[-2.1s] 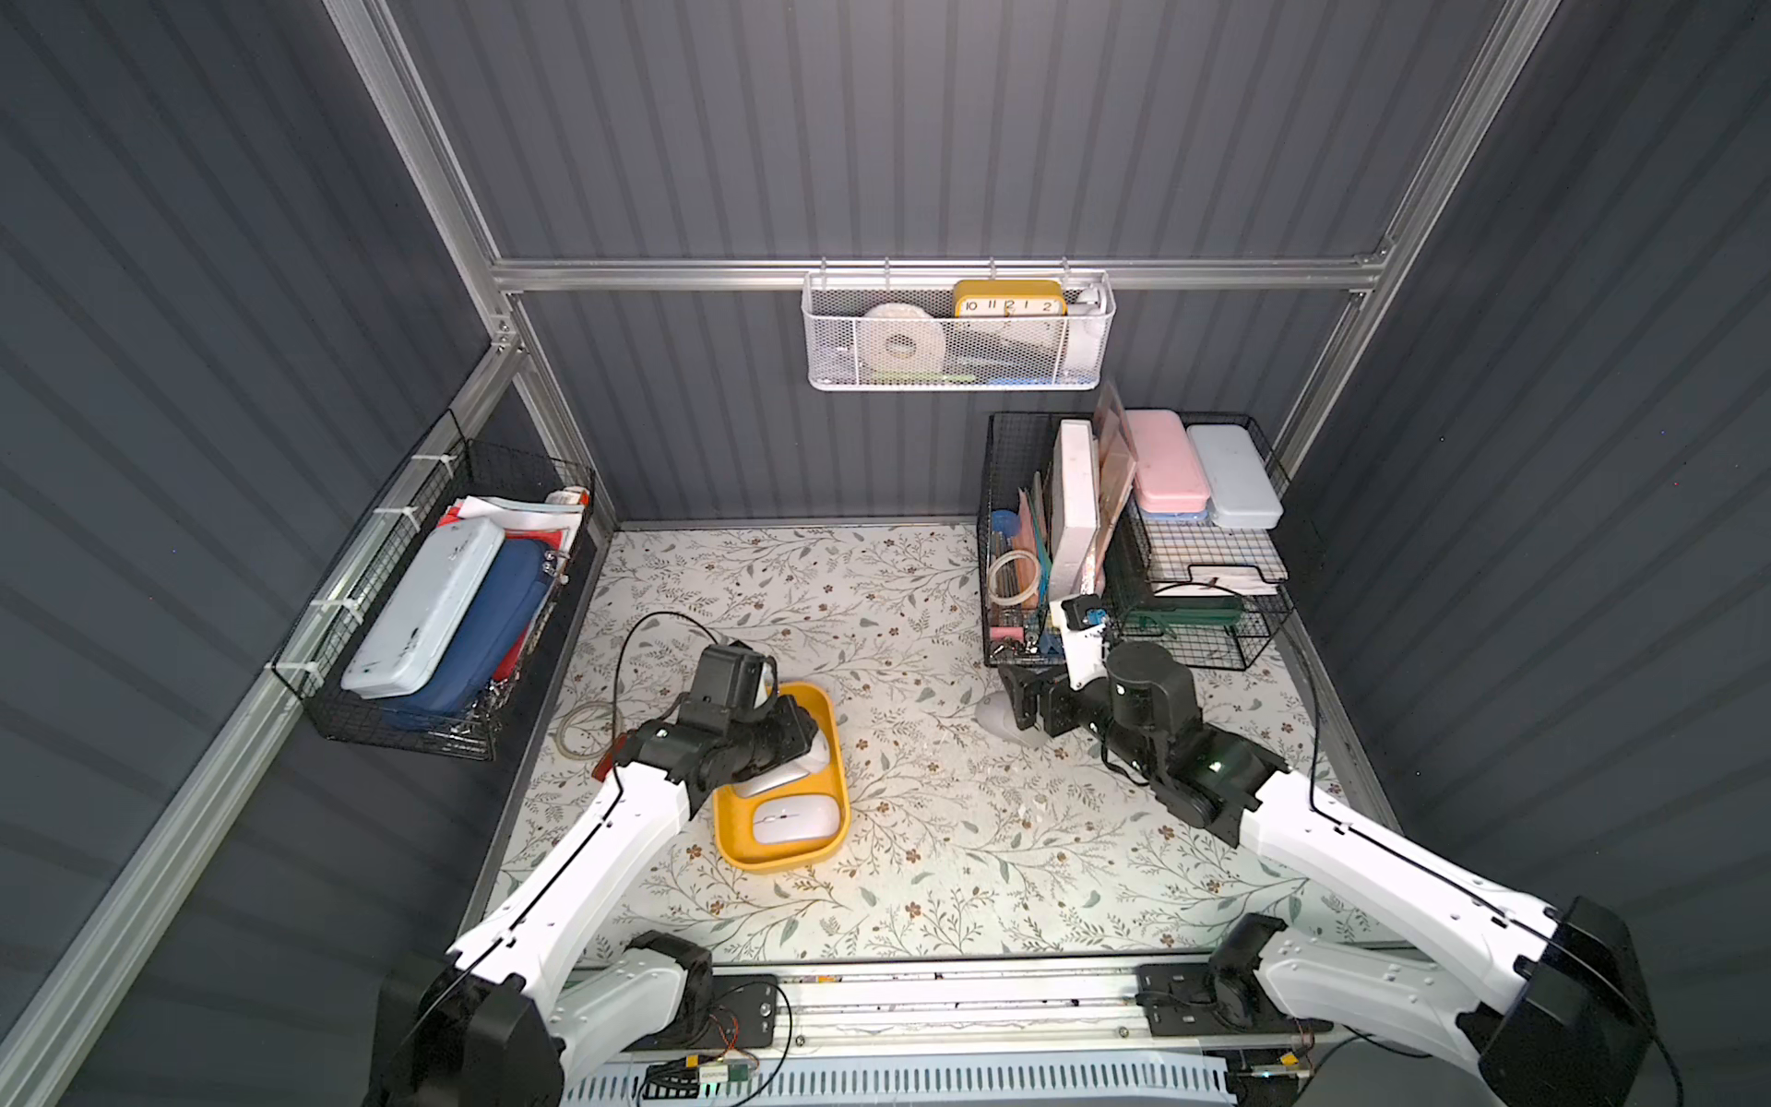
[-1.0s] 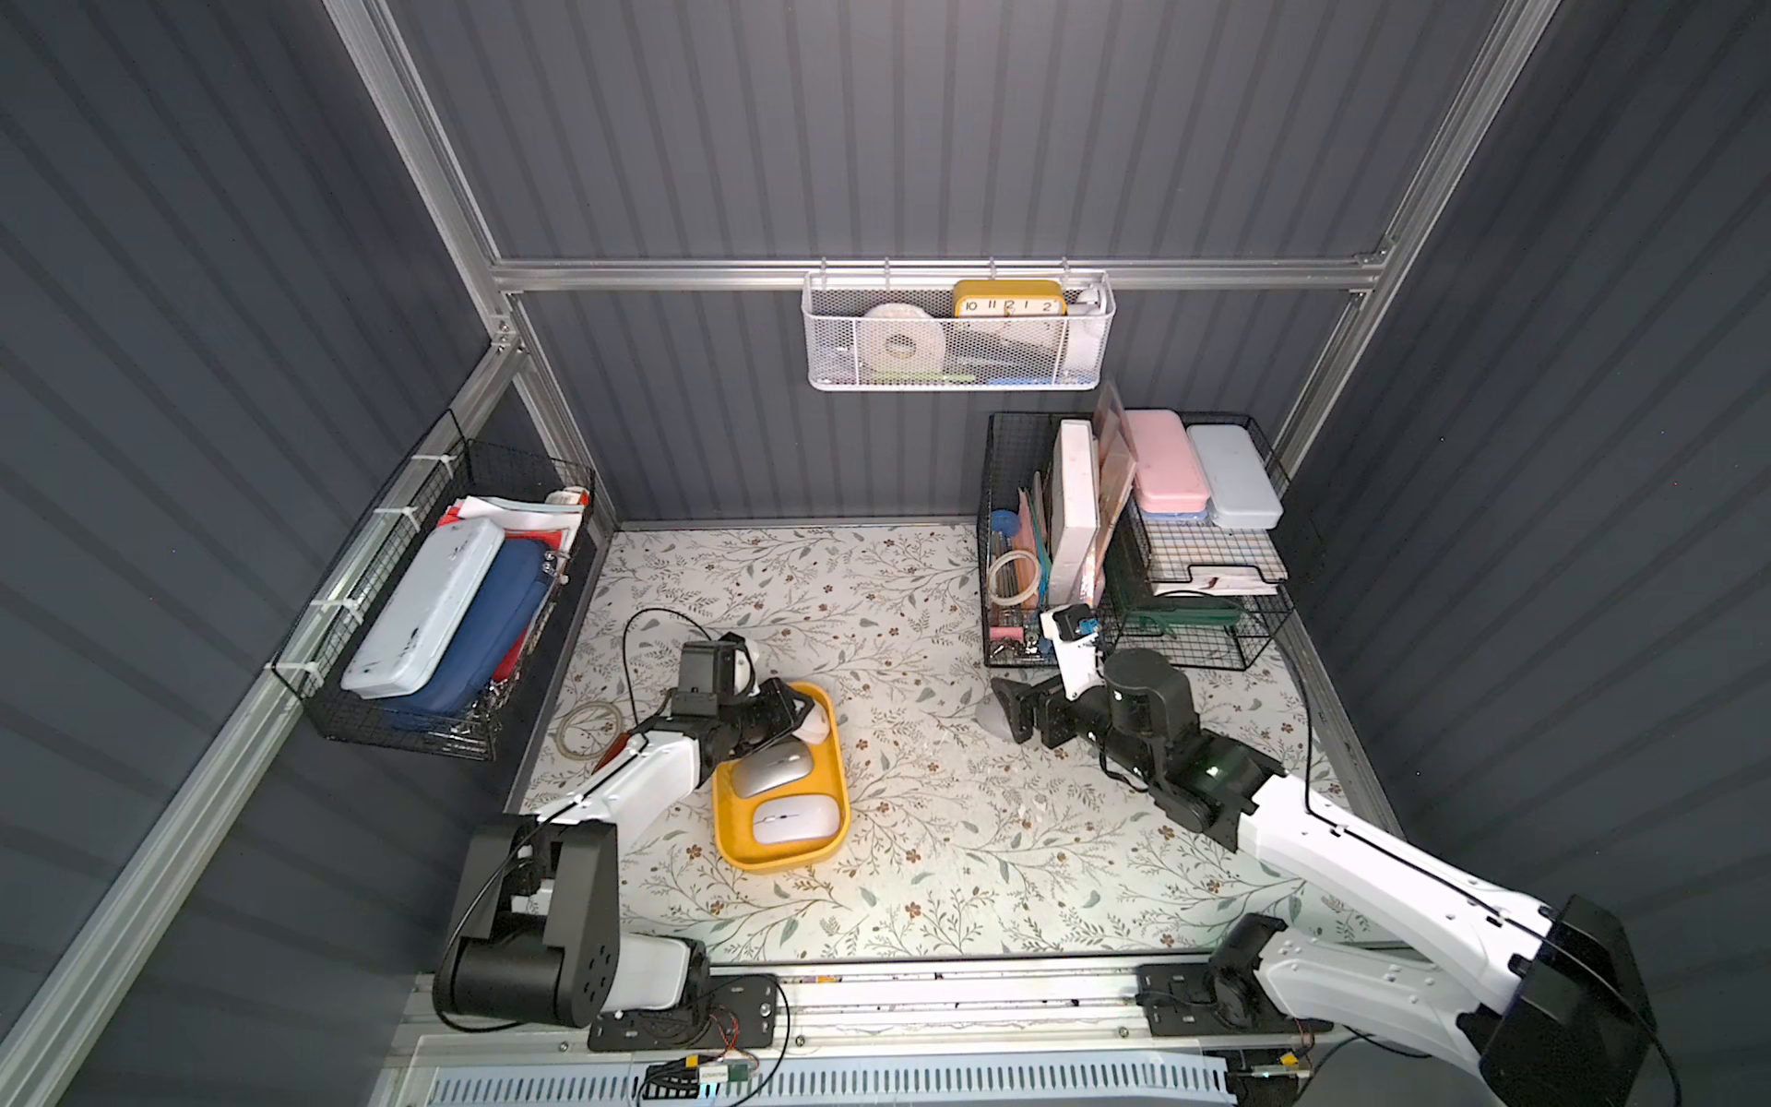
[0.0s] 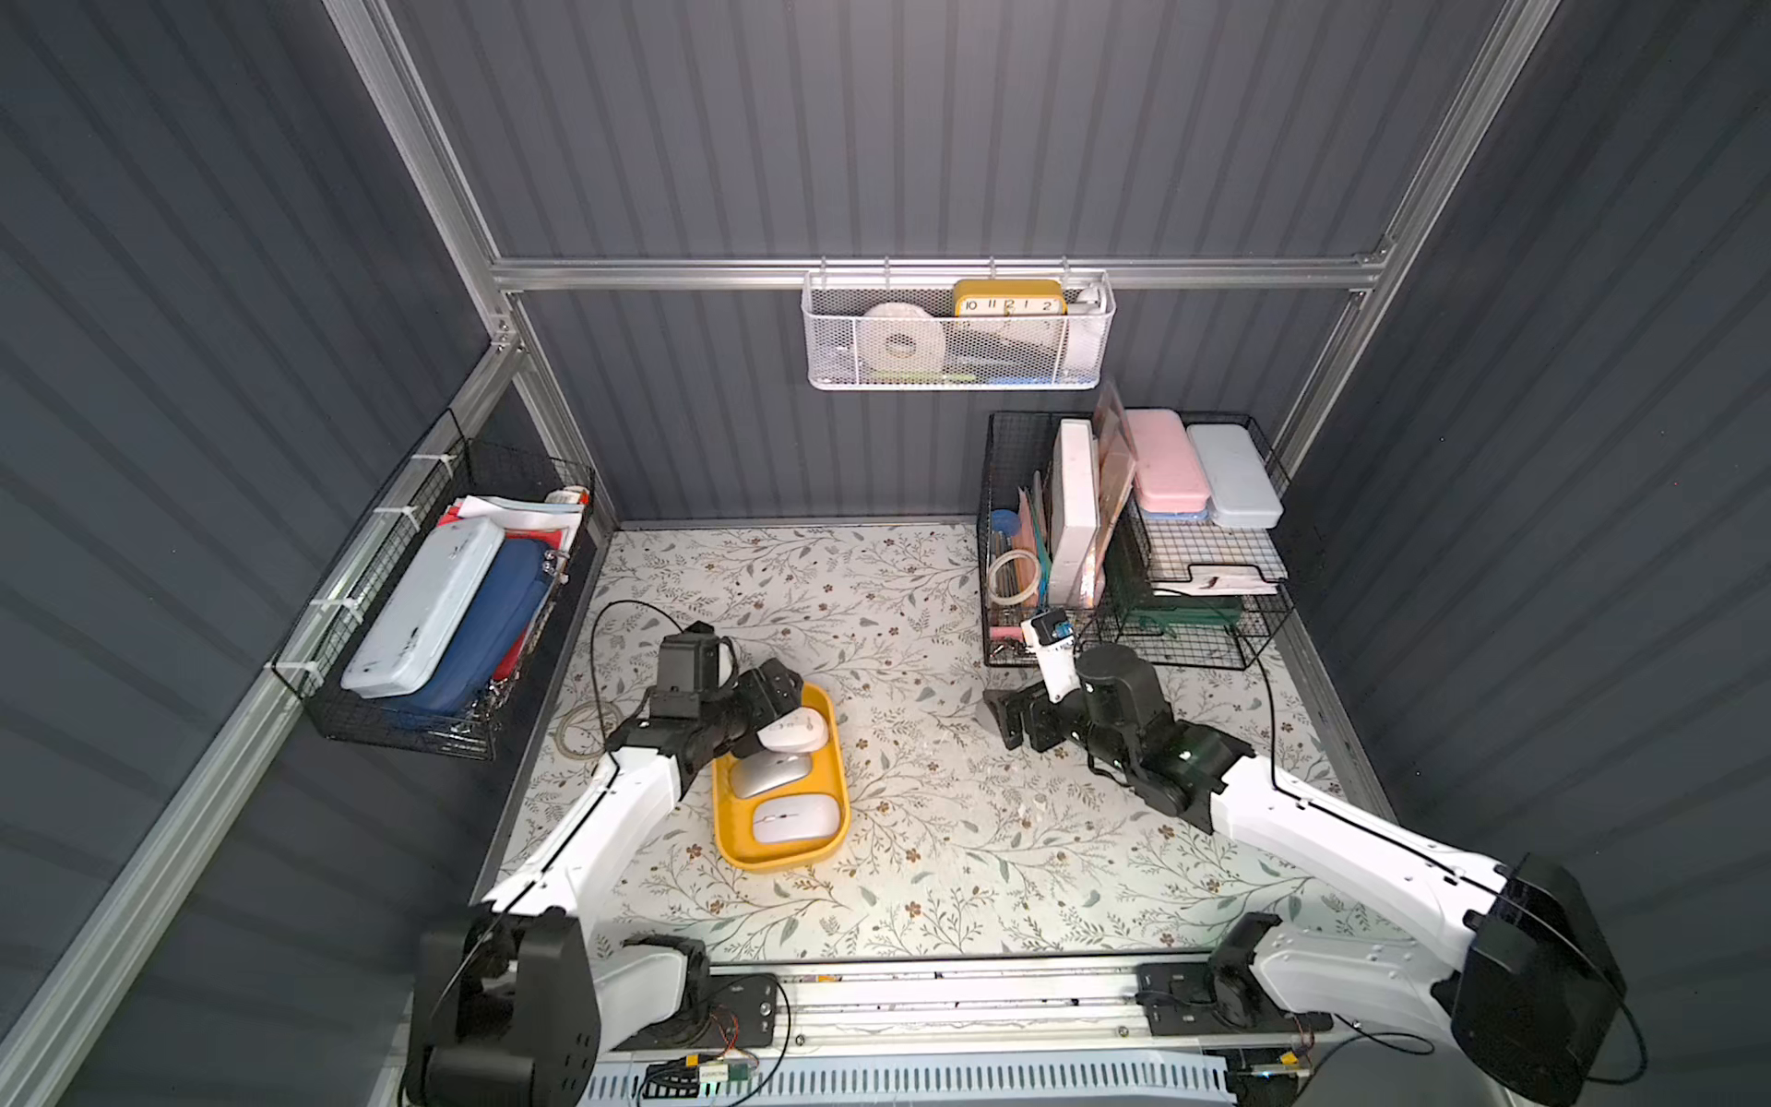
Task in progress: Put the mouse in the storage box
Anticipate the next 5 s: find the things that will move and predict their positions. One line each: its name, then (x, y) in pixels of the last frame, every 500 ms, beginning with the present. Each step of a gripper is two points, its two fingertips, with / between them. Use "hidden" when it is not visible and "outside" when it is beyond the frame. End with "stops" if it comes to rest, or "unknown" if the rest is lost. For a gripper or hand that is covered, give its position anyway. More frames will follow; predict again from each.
light grey mouse: (1002, 714) (1002, 714) (1002, 714) (996, 715) (987, 718) (968, 726) (963, 730) (955, 734) (949, 735) (951, 721) (950, 700)
robot's left gripper: (749, 712)/(800, 680) (732, 691)/(790, 664) (745, 695)/(803, 673) (745, 695)/(803, 674) (745, 695)/(803, 674) (745, 695)/(803, 674) (745, 695)/(803, 674) (745, 695)/(803, 674) (746, 696)/(804, 674) (752, 697)/(808, 676) (814, 703)/(849, 690)
robot's right gripper: (985, 695)/(1046, 667) (993, 702)/(1054, 681) (992, 724)/(1052, 705) (979, 727)/(1032, 709) (965, 740)/(1018, 715) (949, 756)/(999, 720) (948, 753)/(996, 719) (940, 790)/(985, 749) (940, 772)/(979, 742) (945, 767)/(979, 743) (946, 726)/(976, 692)

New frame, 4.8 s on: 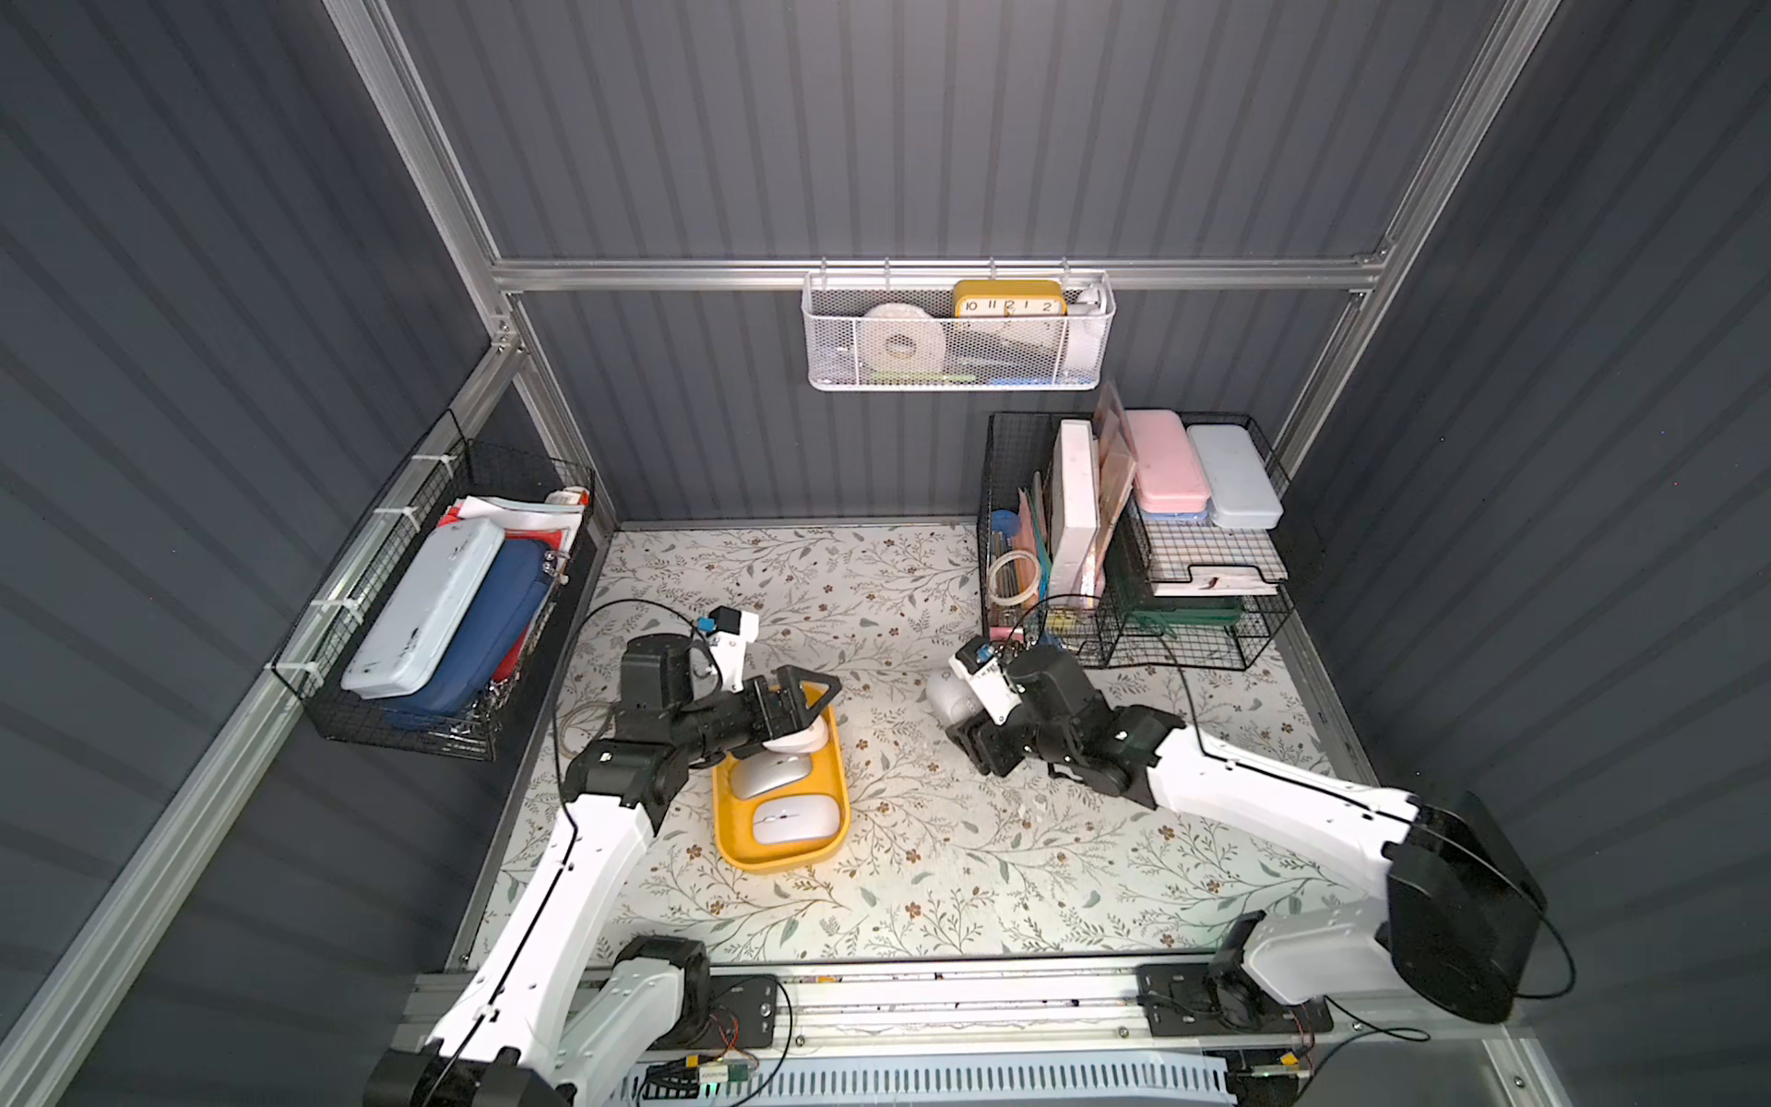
light grey mouse: (955, 697) (933, 712) (885, 750) (869, 745) (861, 728) (836, 720) (791, 775) stops
robot's left gripper: (794, 700)/(838, 685) (831, 706)/(855, 700) (842, 721)/(862, 716) (857, 737)/(876, 734) (862, 738)/(874, 736) (833, 733)/(852, 727) (791, 781)/(814, 766) (796, 785)/(817, 771) (781, 787)/(824, 758) (733, 746)/(789, 711) (694, 709)/(762, 682)
robot's right gripper: (948, 733)/(981, 703) (932, 758)/(954, 714) (887, 799)/(899, 747) (865, 771)/(879, 717) (866, 766)/(881, 712) (883, 768)/(918, 693) (935, 736)/(986, 678) (947, 727)/(1001, 675) (947, 727)/(1001, 676) (954, 718)/(1010, 670) (1023, 665)/(1090, 639)

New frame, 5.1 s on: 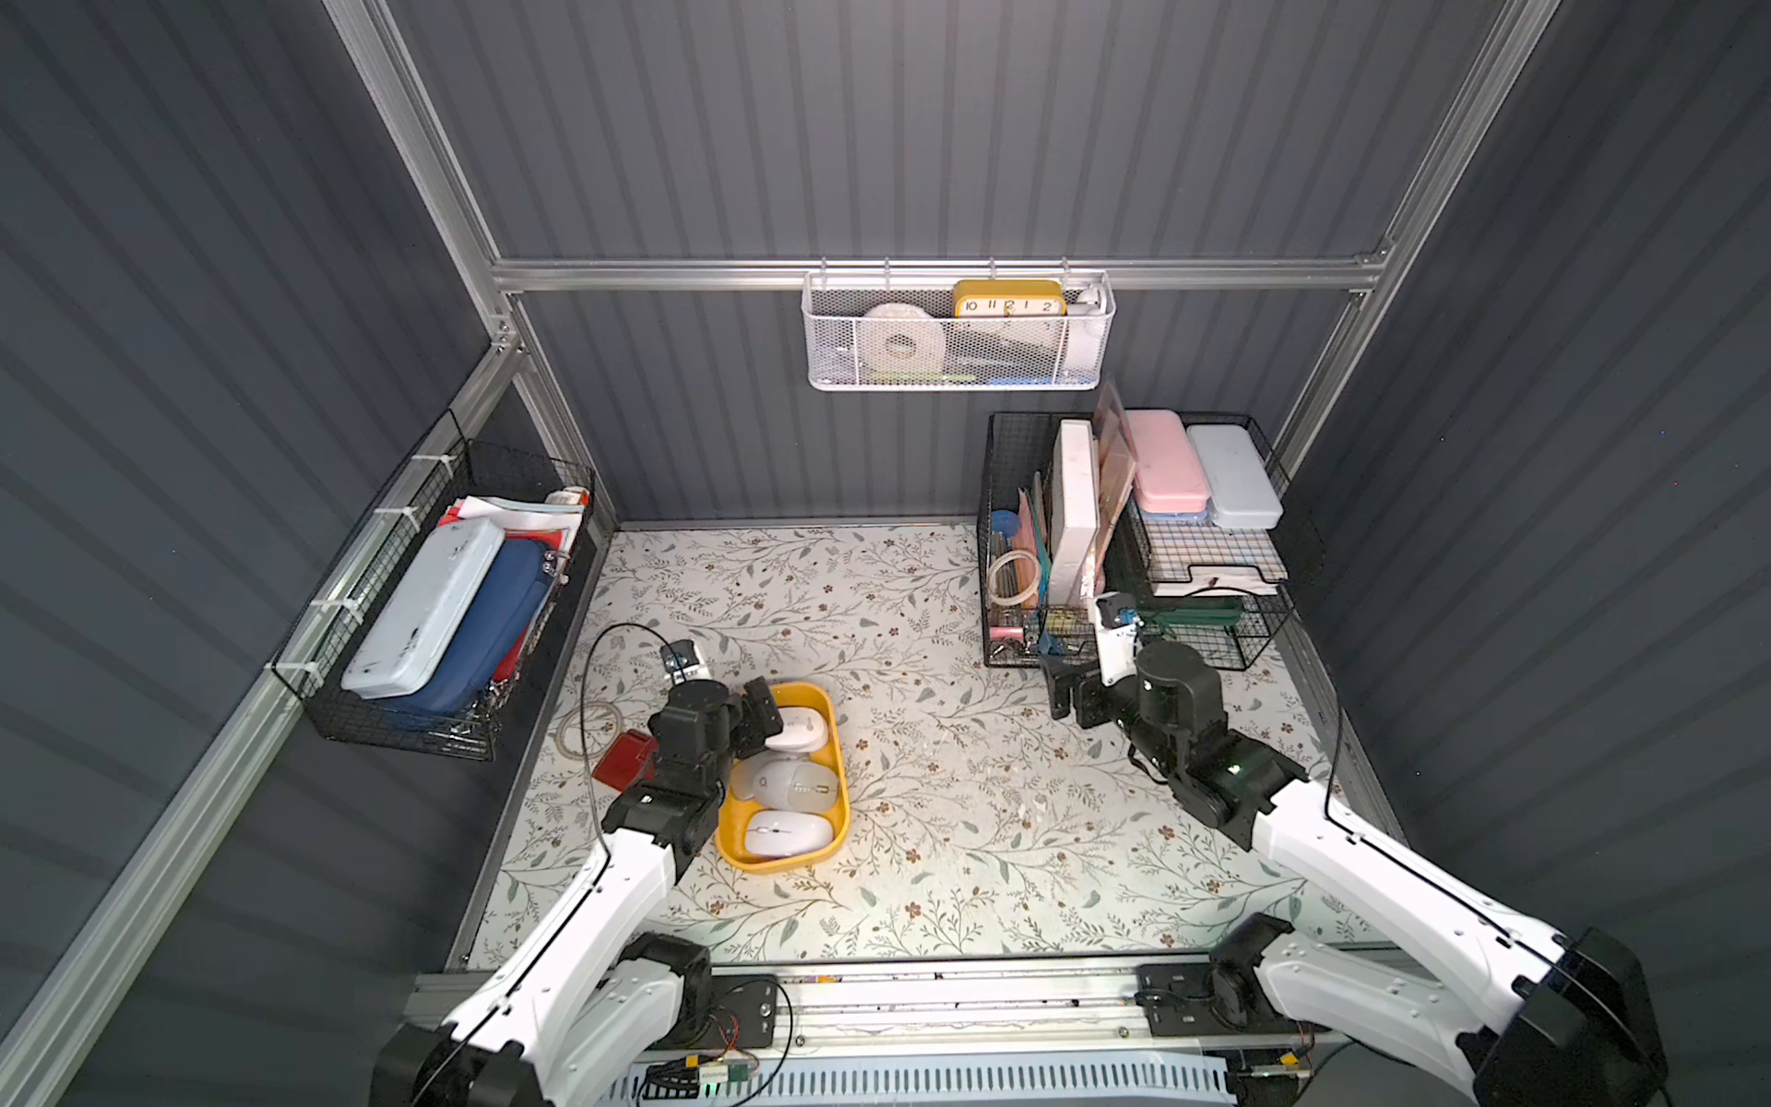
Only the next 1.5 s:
robot's left gripper: (691, 703)/(762, 679) (686, 664)/(755, 653) (694, 651)/(760, 648) (689, 647)/(755, 643)
robot's right gripper: (1043, 657)/(1113, 637) (1157, 674)/(1231, 685) (1157, 655)/(1226, 669) (1158, 641)/(1227, 654)

